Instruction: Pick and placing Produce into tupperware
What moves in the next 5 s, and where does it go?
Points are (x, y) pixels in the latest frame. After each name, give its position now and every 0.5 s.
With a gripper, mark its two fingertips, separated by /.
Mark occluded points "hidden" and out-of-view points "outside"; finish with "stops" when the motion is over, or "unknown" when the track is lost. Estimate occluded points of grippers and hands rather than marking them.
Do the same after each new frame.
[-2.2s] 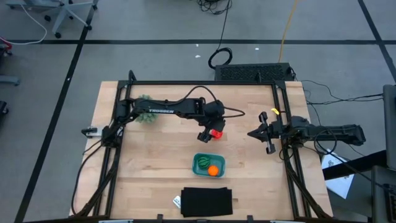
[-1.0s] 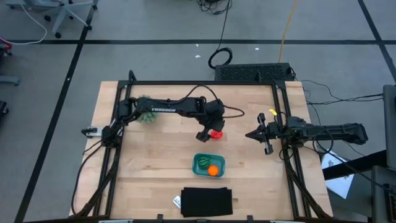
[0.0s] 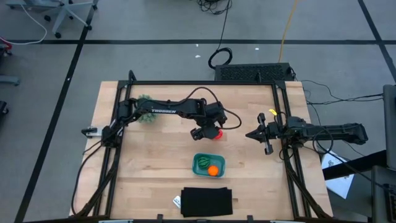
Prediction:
robot's left gripper: (222, 128)/(209, 136) (225, 129)/(211, 138) (224, 130)/(211, 140) (225, 123)/(212, 135) (217, 110)/(211, 120) (212, 109)/(211, 110) (189, 96)/(189, 96) (167, 81)/(167, 81) (163, 100)/(163, 100) (167, 117)/(167, 117) (150, 115)/(150, 115)

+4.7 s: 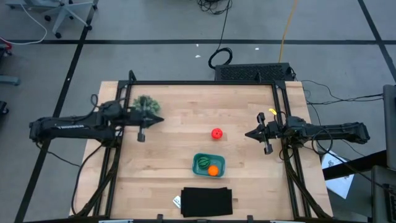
robot's left gripper: (164, 119)/(164, 119) (148, 115)/(148, 115) (156, 117)/(156, 117) (157, 128)/(157, 129) stops
robot's right gripper: (245, 135)/(245, 135) (245, 134)/(245, 134) (245, 134)/(245, 134) (245, 134)/(245, 134) (245, 125)/(245, 125) (240, 115)/(240, 115) (233, 113)/(233, 113) (225, 111)/(225, 111) (219, 105)/(219, 105) (216, 107)/(216, 107) (216, 115)/(216, 115)

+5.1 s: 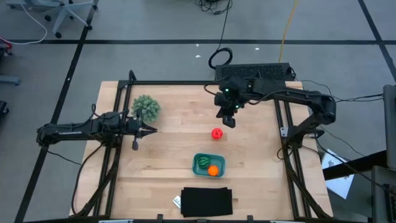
robot's right gripper: (217, 116)/(217, 116) (222, 120)/(222, 120) (220, 124)/(220, 124) (224, 128)/(217, 121) (222, 125)/(212, 117) (211, 128)/(215, 116) (211, 126)/(220, 120) (213, 131)/(222, 125) (212, 130)/(223, 126) (211, 135)/(222, 132) (212, 136)/(222, 132)

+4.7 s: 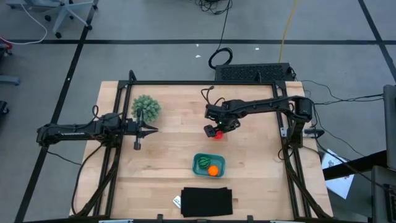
red apple: (217, 133) (216, 133) (216, 133) (216, 133) (216, 133) (215, 132) (214, 131) (211, 127) (210, 127) (210, 134) (210, 140)
robot's right gripper: (212, 136)/(222, 132) (212, 136)/(222, 132) (213, 139)/(223, 134) (212, 138)/(220, 132) (212, 138)/(220, 132) (213, 137)/(219, 133) (212, 137)/(217, 132) (210, 133)/(215, 129) (210, 132)/(215, 127) (213, 140)/(215, 133) (213, 147)/(214, 140)

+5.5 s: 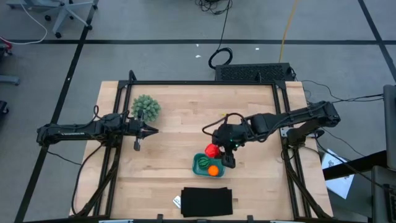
red apple: (212, 151) (213, 157) (217, 155) (216, 157) (215, 158) (214, 160) (213, 163) (212, 164) stops
robot's right gripper: (215, 156)/(215, 147) (216, 163)/(216, 153) (221, 161)/(222, 151) (219, 158)/(221, 149) (218, 162)/(220, 153) (217, 164)/(217, 155) (216, 166)/(217, 158) stops

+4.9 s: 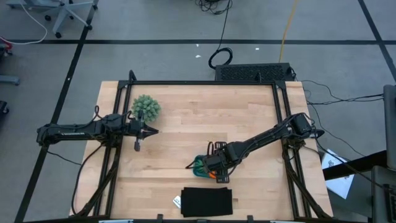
robot's right gripper: (217, 169)/(217, 160) (217, 170)/(217, 161) (217, 170)/(217, 160) (217, 171)/(218, 160) (218, 170)/(219, 159) (217, 166)/(219, 156) (218, 163)/(219, 157) (217, 161)/(217, 158) (217, 158)/(217, 158) (214, 154)/(214, 154) (214, 132)/(214, 132)

